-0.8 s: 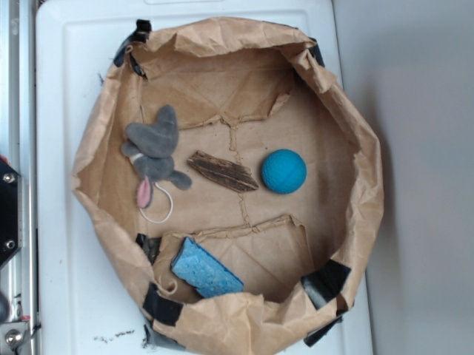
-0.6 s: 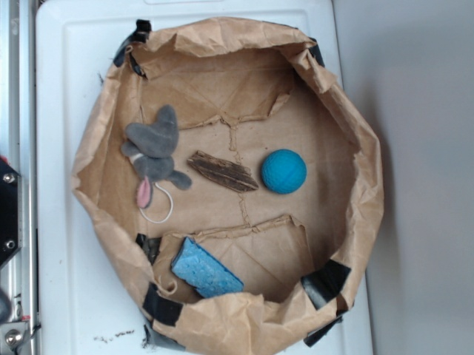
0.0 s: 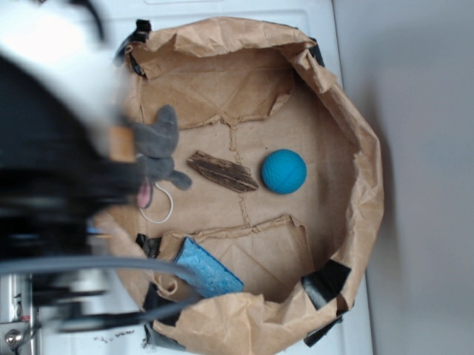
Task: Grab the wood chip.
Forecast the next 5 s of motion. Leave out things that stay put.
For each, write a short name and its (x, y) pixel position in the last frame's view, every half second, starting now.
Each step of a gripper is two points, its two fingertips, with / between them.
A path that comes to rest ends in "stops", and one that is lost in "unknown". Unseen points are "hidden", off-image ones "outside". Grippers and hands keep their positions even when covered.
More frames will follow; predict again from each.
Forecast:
blue rubber ball: (284, 172) (284, 172) hidden hidden hidden hidden (305, 192) (288, 171) (294, 155) (289, 160) (283, 163)
black robot gripper: (93, 132)/(89, 200) (221, 124)/(220, 189) (247, 132)/(243, 191) (273, 139)/(267, 193) (282, 139)/(277, 195) (287, 138)/(283, 196) (277, 104)/(276, 163) (234, 82)/(230, 141) (237, 103)/(228, 160) (263, 123)/(248, 177) (284, 131)/(269, 182)

